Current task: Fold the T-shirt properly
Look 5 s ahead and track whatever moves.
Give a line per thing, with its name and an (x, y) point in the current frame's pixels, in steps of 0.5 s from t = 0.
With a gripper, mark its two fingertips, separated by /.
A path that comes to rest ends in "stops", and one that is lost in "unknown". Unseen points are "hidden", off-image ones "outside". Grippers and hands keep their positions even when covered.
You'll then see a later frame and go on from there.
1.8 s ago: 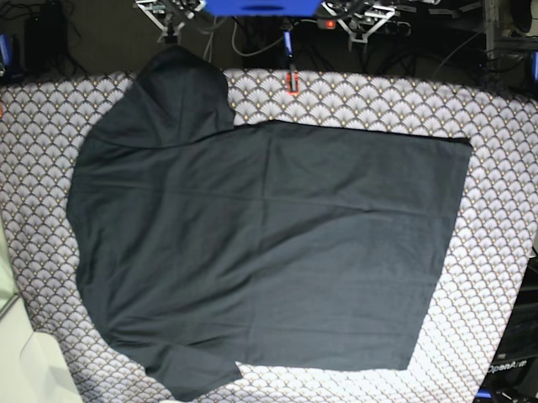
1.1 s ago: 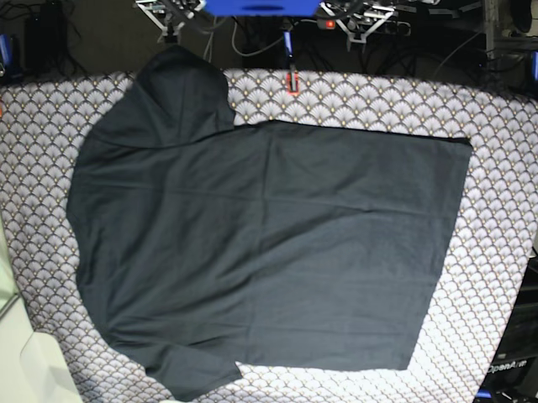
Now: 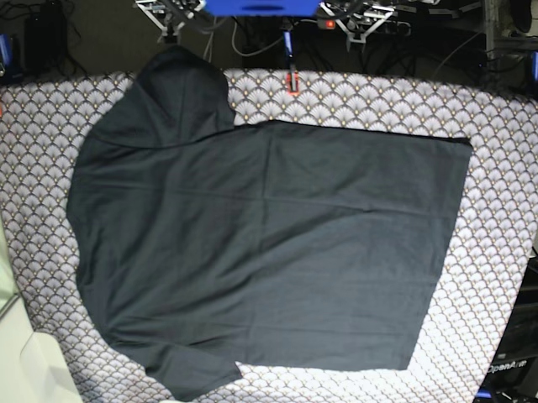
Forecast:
robot's left gripper: (347, 15)/(347, 15) (347, 16)/(347, 16) (346, 16)/(346, 15) (346, 16)/(346, 15) (346, 15)/(346, 15) (346, 15)/(346, 15) (346, 10)/(346, 10) outside outside outside outside
robot's right gripper: (183, 10)/(182, 10) (181, 8)/(179, 8) (181, 8)/(179, 8) (181, 8)/(180, 8) (181, 3)/(180, 4) (181, 5)/(180, 5) outside outside outside outside (124, 14)/(122, 15)

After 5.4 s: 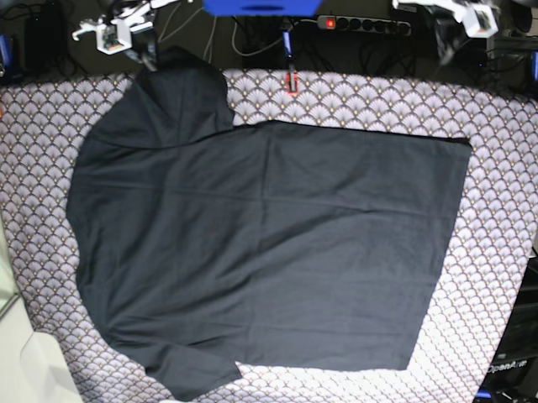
robot's left gripper: (438, 60)/(438, 60) (458, 88)/(458, 88) (471, 112)/(471, 112) (487, 116)/(469, 116) (487, 115)/(470, 116) (487, 115)/(470, 116) (490, 115)/(472, 116) (499, 129)/(481, 131) (489, 134)/(473, 139) (492, 148)/(471, 158) (478, 144)/(459, 155)
robot's right gripper: (159, 66)/(157, 66) (145, 89)/(126, 92) (127, 79)/(110, 79) (153, 79)/(135, 82) (151, 79)/(134, 82) (149, 77)/(132, 79) (145, 83)/(143, 83) (142, 86)/(141, 86) (140, 86)/(139, 86) (138, 85)/(136, 86) (135, 86)/(134, 86)

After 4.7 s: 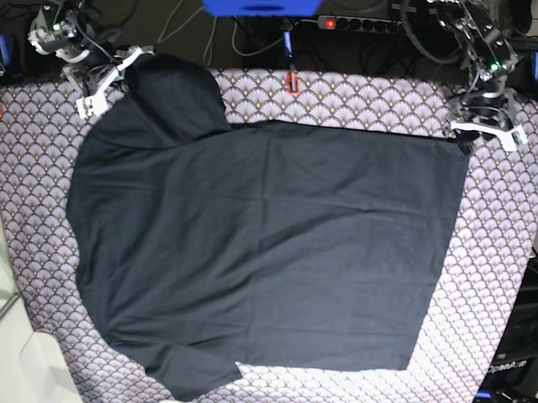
dark grey T-shirt: (250, 234) (250, 234) (250, 234) (250, 236) (251, 246) (250, 262) (248, 277) (246, 290) stops
robot's left gripper: (483, 144)/(463, 155) (478, 148)/(459, 159) (465, 158)/(464, 158) (471, 164)/(469, 164) (476, 175)/(475, 175) (474, 215)/(472, 216) (455, 258)/(453, 259) (447, 276)/(445, 276) (443, 282)/(441, 283) (453, 294)/(432, 296) (433, 230)/(410, 229)
robot's right gripper: (136, 86)/(134, 86) (135, 86)/(134, 86) (136, 87)/(134, 87) (128, 101)/(126, 101) (104, 149)/(103, 149) (88, 209)/(87, 210) (92, 250)/(91, 250) (95, 277)/(94, 277) (105, 278)/(104, 278) (105, 276)/(101, 277) (100, 248)/(81, 251)

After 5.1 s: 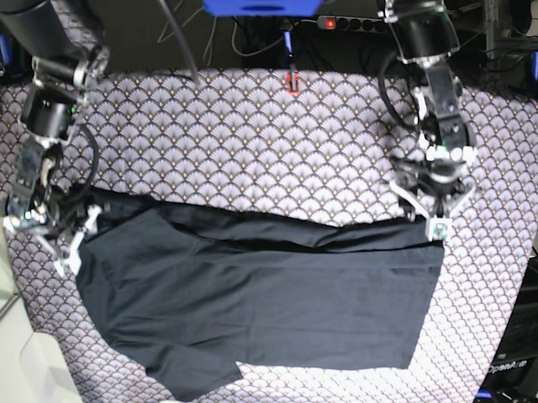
robot's left gripper: (429, 219)/(407, 217) (457, 212)/(436, 217) (451, 214)/(432, 221) (450, 224)/(432, 233) (441, 224)/(424, 233) (440, 227)/(423, 236) (437, 234)/(435, 235) (437, 234)/(435, 235) (440, 230)/(438, 231) (441, 230)/(439, 231) (449, 223)/(447, 224)
robot's right gripper: (100, 225)/(81, 229) (95, 209)/(76, 215) (95, 201)/(76, 207) (96, 201)/(77, 206) (97, 194)/(78, 200) (98, 190)/(79, 196) (93, 185)/(74, 192) (96, 180)/(76, 187) (98, 192)/(79, 198) (91, 199)/(85, 200) (79, 187)/(77, 187)

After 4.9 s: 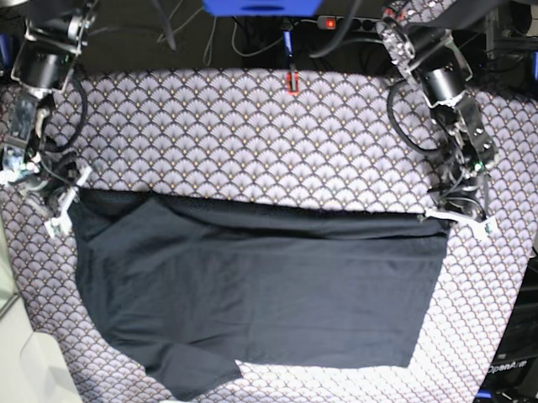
dark grey T-shirt: (249, 286) (253, 265) (256, 244) (256, 225) (256, 205) stops
robot's left gripper: (446, 226)/(445, 227) (462, 221)/(460, 222) (466, 180)/(464, 181) (460, 127)/(458, 127) (462, 122)/(460, 123) (467, 126)/(463, 126) (481, 136)/(469, 137) (498, 196)/(485, 198) (468, 247)/(455, 248) (455, 283)/(442, 283) (470, 270)/(457, 270)
robot's right gripper: (82, 193)/(80, 193) (77, 182)/(75, 183) (79, 152)/(77, 153) (79, 110)/(77, 111) (77, 102)/(75, 103) (75, 102)/(71, 104) (60, 113)/(45, 118) (47, 198)/(29, 205) (81, 261)/(64, 267) (103, 273)/(86, 276) (102, 266)/(86, 269)

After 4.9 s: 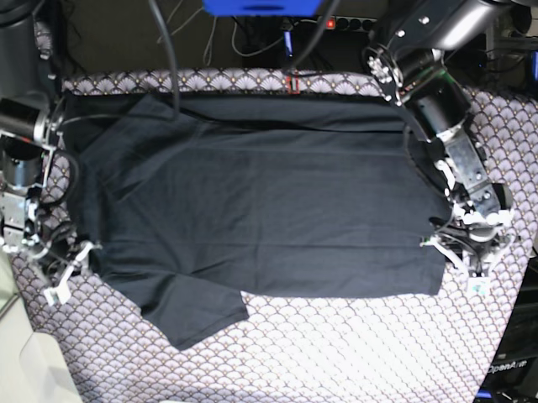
dark grey T-shirt: (256, 201) (256, 201) (256, 201) (256, 201) (256, 201) (256, 201) (255, 201) (255, 201) (254, 200) (253, 193) (254, 182)
robot's left gripper: (467, 265)/(454, 265) (477, 262)/(463, 261) (477, 252)/(463, 251) (459, 300)/(431, 301) (453, 279)/(428, 283) (459, 270)/(434, 277) (452, 264)/(428, 271) (436, 268)/(435, 269) (431, 270)/(429, 270) (433, 258)/(431, 258) (453, 240)/(452, 240)
robot's right gripper: (99, 270)/(83, 273) (109, 258)/(94, 261) (104, 254)/(102, 254) (104, 254)/(102, 254) (101, 252)/(99, 252) (101, 252)/(99, 252) (97, 251)/(96, 251) (97, 251)/(96, 251) (95, 250)/(93, 250) (93, 240)/(92, 240) (93, 221)/(91, 222)

